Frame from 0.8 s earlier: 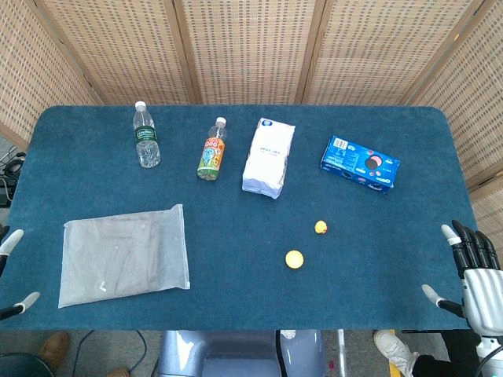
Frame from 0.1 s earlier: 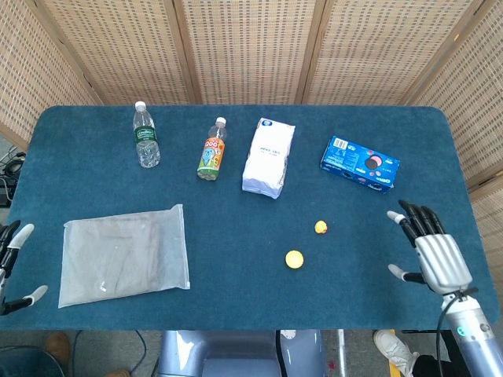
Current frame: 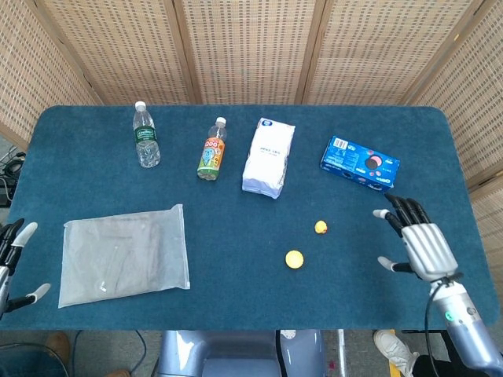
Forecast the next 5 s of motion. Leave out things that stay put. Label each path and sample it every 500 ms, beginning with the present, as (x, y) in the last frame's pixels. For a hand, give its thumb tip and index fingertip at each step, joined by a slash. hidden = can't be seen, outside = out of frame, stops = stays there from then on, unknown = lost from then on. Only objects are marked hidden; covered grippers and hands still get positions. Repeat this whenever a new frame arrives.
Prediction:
small yellow toy chick: (321, 227) (321, 227) (321, 227) (321, 227) (320, 227) (316, 229) (302, 244) (294, 255) stops
left robot hand: (49, 285)/(35, 225) (54, 279)/(44, 218) (55, 277)/(46, 217) (56, 276)/(47, 216) (58, 276)/(49, 216) (58, 277)/(50, 217) (61, 278)/(54, 219) stops
right robot hand: (380, 258)/(375, 212) (327, 238)/(321, 212) (326, 238)/(321, 216) (326, 237)/(321, 217) (323, 235)/(321, 218) (318, 235)/(317, 221) (306, 251)/(303, 235) (299, 263)/(294, 247) (300, 267)/(292, 246) (307, 268)/(290, 228) (329, 265)/(314, 216)

